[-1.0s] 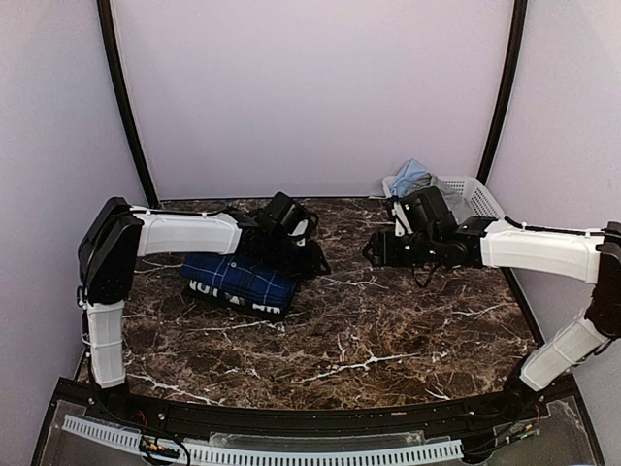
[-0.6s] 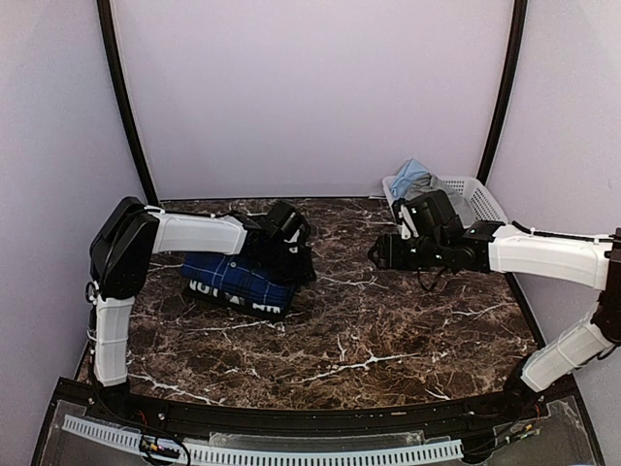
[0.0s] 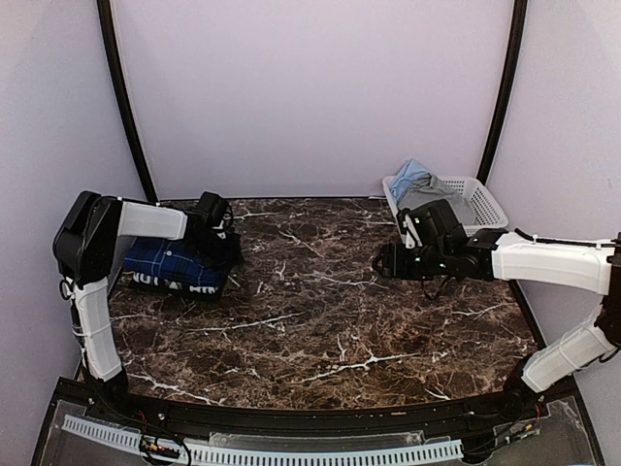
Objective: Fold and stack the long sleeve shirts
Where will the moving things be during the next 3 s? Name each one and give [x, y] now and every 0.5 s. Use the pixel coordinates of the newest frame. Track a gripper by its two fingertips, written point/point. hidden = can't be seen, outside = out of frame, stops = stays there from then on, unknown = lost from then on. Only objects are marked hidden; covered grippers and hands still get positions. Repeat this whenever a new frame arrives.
folded blue plaid shirt: [180, 258] [167, 255] stops
folded black shirt with white lettering: [183, 271] [170, 269] stops
robot's left gripper: [230, 266]/[242, 261] [214, 263]/[226, 258] [225, 242]/[245, 234] [239, 226]/[267, 220] [219, 223]/[250, 217] [210, 223]/[242, 219] [214, 216]/[246, 214]
robot's right gripper: [373, 264]/[396, 266] [373, 264]/[396, 267] [372, 260]/[398, 263] [380, 230]/[414, 235] [402, 211]/[435, 218] [413, 206]/[447, 214] [412, 209]/[448, 217]

